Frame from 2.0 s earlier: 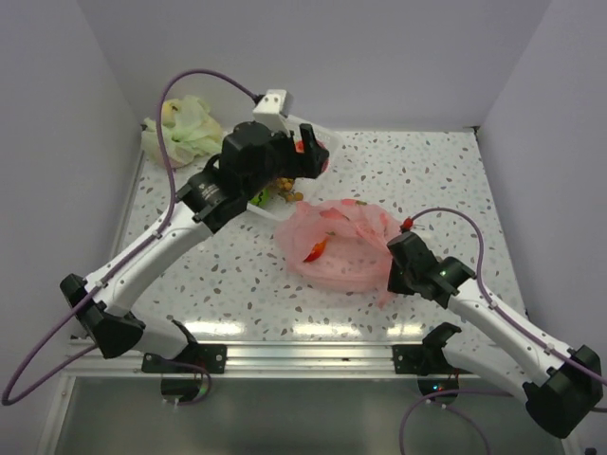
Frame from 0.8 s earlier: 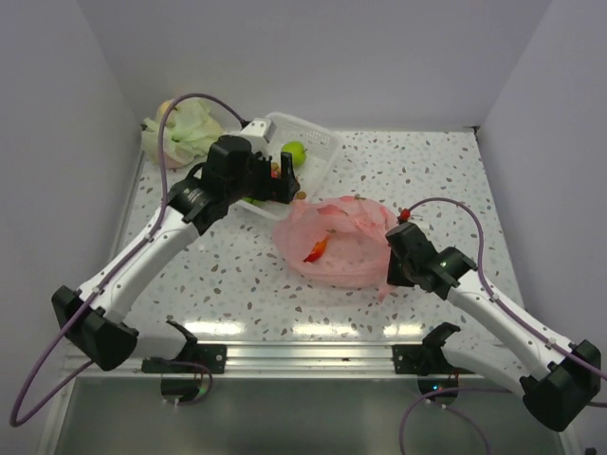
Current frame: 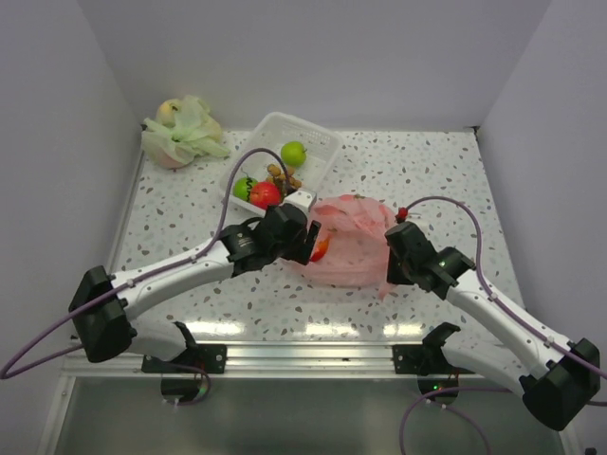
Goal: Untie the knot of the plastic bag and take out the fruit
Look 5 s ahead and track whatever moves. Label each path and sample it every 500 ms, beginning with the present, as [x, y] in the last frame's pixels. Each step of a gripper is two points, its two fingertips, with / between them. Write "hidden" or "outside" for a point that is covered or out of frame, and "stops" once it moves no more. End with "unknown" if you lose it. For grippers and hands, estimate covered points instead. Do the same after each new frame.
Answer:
pink plastic bag: [341, 242] [346, 249] [343, 255] [339, 254] [338, 255] [341, 256] [342, 251] [348, 244] [351, 243] [351, 258] [353, 265]
red-orange mango: [317, 249] hidden [349, 260] [347, 257] [348, 255] [350, 256] [357, 255] [366, 252] [368, 255] [360, 261] [363, 269]
robot's left gripper: [283, 237]/[309, 248] [365, 241]/[365, 241] [284, 277]/[301, 282] [294, 236]/[332, 244] [337, 234]/[369, 252] [328, 251]/[353, 268] [336, 239]/[358, 263] [353, 241]/[365, 265] [345, 260]/[354, 275] [331, 266]/[353, 284] [327, 264]/[354, 277]
robot's right gripper: [391, 273]/[391, 273] [388, 284]/[388, 284] [389, 285]/[389, 285] [390, 277]/[390, 277] [390, 277]/[390, 277] [389, 284]/[389, 284] [383, 285]/[383, 285] [381, 288]/[381, 288] [388, 284]/[392, 284] [371, 245]/[407, 244] [384, 270]/[396, 269]

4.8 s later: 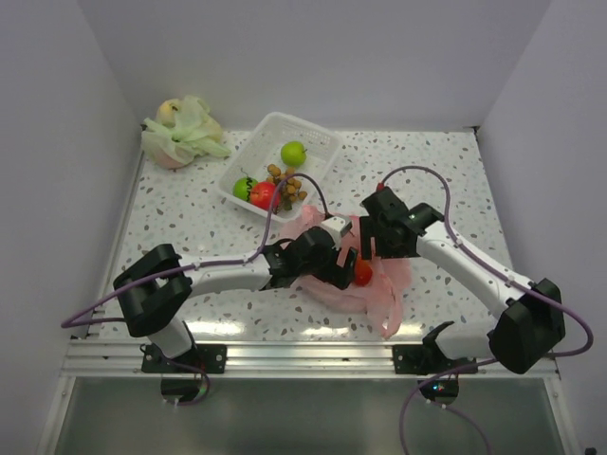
pink plastic bag: [351, 264] [357, 267] [352, 266] [350, 265] [352, 265] [360, 259] [368, 254] [377, 247] [383, 245] [402, 252] [416, 247]
red-orange mango: [360, 267] [368, 272] hidden hidden hidden hidden [344, 212] [264, 151] [266, 160] stops
robot's left gripper: [328, 262]/[354, 276] [335, 264]/[361, 276] [346, 261]/[373, 270] [347, 262]/[375, 270] [355, 263]/[371, 267] [351, 258]/[365, 269] [330, 215]/[344, 226] [254, 163]/[271, 161] [249, 158]/[279, 154] [182, 158]/[219, 149] [110, 231]/[149, 213]
robot's right gripper: [371, 256]/[403, 254] [386, 266]/[386, 266] [380, 267]/[380, 267] [376, 268]/[376, 268] [376, 270]/[376, 270] [391, 256]/[391, 256] [403, 252]/[403, 252] [416, 251]/[416, 251] [421, 254]/[421, 254] [430, 258]/[444, 263] [451, 242]/[491, 256]

